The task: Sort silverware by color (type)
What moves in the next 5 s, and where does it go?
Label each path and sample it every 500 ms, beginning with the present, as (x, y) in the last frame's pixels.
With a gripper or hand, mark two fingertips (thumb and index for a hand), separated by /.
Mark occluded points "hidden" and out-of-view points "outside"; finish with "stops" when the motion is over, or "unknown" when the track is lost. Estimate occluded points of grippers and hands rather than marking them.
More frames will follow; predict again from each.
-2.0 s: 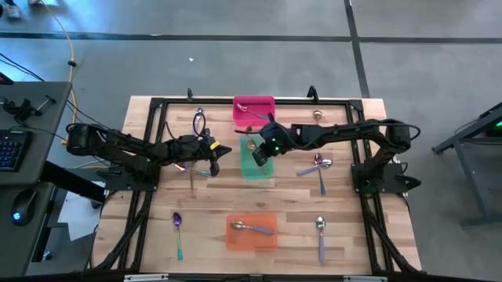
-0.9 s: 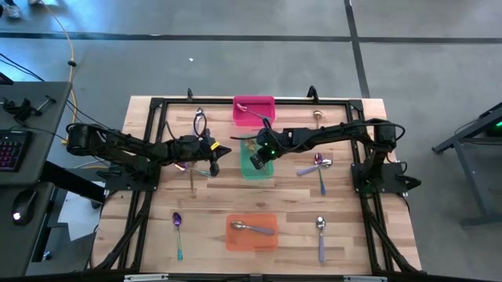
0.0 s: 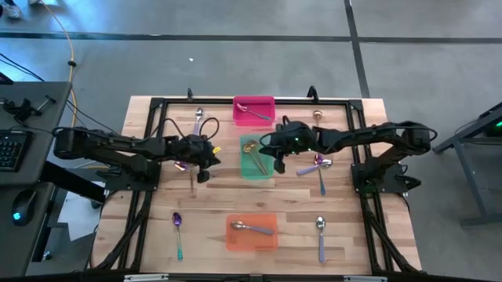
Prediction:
iridescent purple spoon: (195, 171) (195, 171) (195, 171) (203, 159) (213, 148) (227, 134) (242, 120) (254, 110) (255, 114) stops
robot's left gripper: (220, 162)/(220, 163) (205, 169)/(204, 175) (199, 169)/(198, 174) (200, 165)/(200, 166) (222, 138)/(222, 138) (248, 109)/(248, 109) (255, 107)/(255, 107) (257, 108)/(257, 109) (255, 103)/(255, 105) (249, 104)/(249, 104) (232, 128)/(232, 128)
robot's right gripper: (260, 152)/(260, 152) (269, 149)/(269, 149) (269, 157)/(269, 157) (268, 157)/(268, 157) (268, 157)/(268, 157) (268, 157)/(268, 157) (268, 157)/(268, 157) (268, 157)/(268, 157) (269, 156)/(269, 156) (278, 154)/(278, 154) (297, 166)/(298, 162)

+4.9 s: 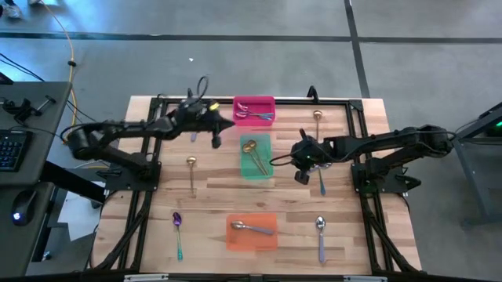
silver spoon with lavender handle: (315, 168) (315, 168) (315, 169) (314, 170) (310, 170) hidden hidden (249, 226) (250, 230) (252, 234) (252, 238)
robot's left gripper: (235, 124)/(235, 124) (228, 144)/(228, 144) stops
robot's right gripper: (291, 163)/(292, 161) (309, 171)/(310, 163) (309, 174)/(309, 169) (309, 169)/(309, 168) (285, 184)/(285, 183) (255, 222)/(255, 222) (250, 221)/(250, 221) (253, 221)/(253, 221) (260, 218)/(259, 218) (258, 222)/(258, 220) (261, 219)/(260, 215)

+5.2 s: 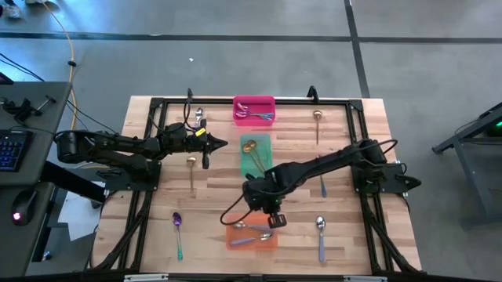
gold spoon: (191, 172) (191, 172) (191, 172) (191, 172) (191, 172) (191, 172) (191, 172) (191, 172) (198, 168) (205, 165) (216, 160)
robot's left gripper: (228, 143)/(228, 143) (228, 143)/(228, 143) (227, 141)/(227, 142) (215, 132)/(217, 135) (201, 120)/(206, 123) (201, 134)/(205, 138) (194, 159)/(199, 164) (188, 165)/(194, 170) (189, 163)/(194, 167) (199, 159)/(200, 160) (222, 158)/(222, 158)
robot's right gripper: (266, 212)/(266, 212) (267, 197)/(267, 197) (285, 165)/(285, 165) (293, 151)/(293, 151) (287, 141)/(287, 141) stops

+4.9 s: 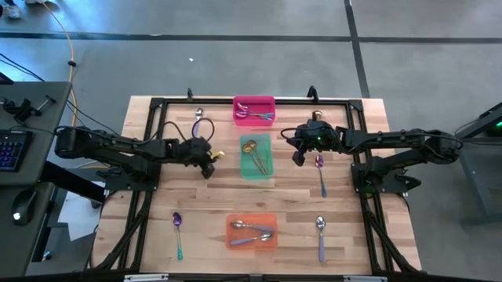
gold spoon: (211, 162) (234, 152) (252, 149) (256, 152) (260, 155) stops
iridescent purple spoon: (322, 175) (322, 175) (322, 175) (322, 175) (322, 175) (322, 175) (322, 175) (322, 175) (315, 172) (297, 154) (269, 120)
robot's left gripper: (216, 159)/(216, 159) (238, 145)/(238, 145) (258, 139)/(258, 139) (261, 142)/(261, 142) (261, 143)/(262, 145) (257, 151)/(257, 151) (240, 156)/(240, 156) (236, 157)/(236, 157) (235, 156)/(235, 156) (224, 150)/(224, 150) (223, 149)/(223, 149)
robot's right gripper: (287, 141)/(287, 141) (287, 141)/(287, 141) (286, 140)/(286, 140) (286, 140)/(286, 140) (287, 141)/(287, 141) (293, 144)/(293, 144) (315, 161)/(315, 161) (318, 172)/(322, 170) (316, 173)/(316, 173) (292, 154)/(292, 154) (262, 117)/(262, 117)

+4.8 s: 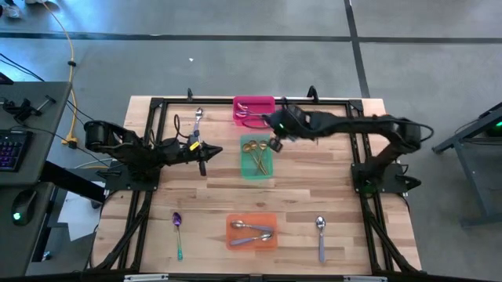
iridescent purple spoon: (278, 129) (258, 109) (256, 113) stops
hand on the right: outside outside (280, 275)/(277, 264) (281, 275)/(278, 263) (282, 278)/(280, 269) (282, 280)/(282, 273) outside outside outside outside outside
robot's right gripper: (274, 127)/(274, 127) (253, 107)/(253, 107) (253, 110)/(253, 110) (253, 109)/(253, 109) (252, 107)/(253, 105) (257, 106)/(257, 106) (273, 128)/(273, 128) (299, 167)/(299, 167) (313, 188)/(313, 188) (321, 207)/(321, 207) (323, 223)/(328, 220)

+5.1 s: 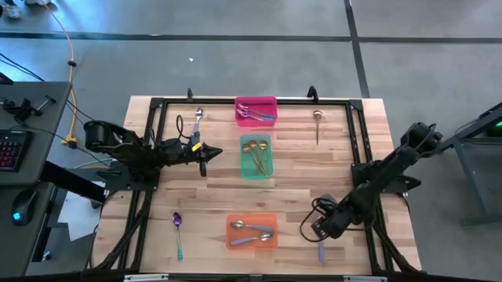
silver spoon with lavender handle: (321, 238) (316, 234) (309, 225) (303, 217) (303, 217) (303, 215) (304, 211) (303, 208) (300, 202) (297, 201) (296, 200)
robot's right gripper: (321, 228)/(327, 224) (318, 230)/(323, 227) (308, 213)/(310, 211) (316, 209)/(318, 206) (306, 214)/(314, 208) (304, 210)/(312, 205) (304, 205)/(313, 200) (303, 205)/(312, 200) (302, 197)/(307, 193) (299, 194)/(301, 188) (297, 198)/(295, 190)

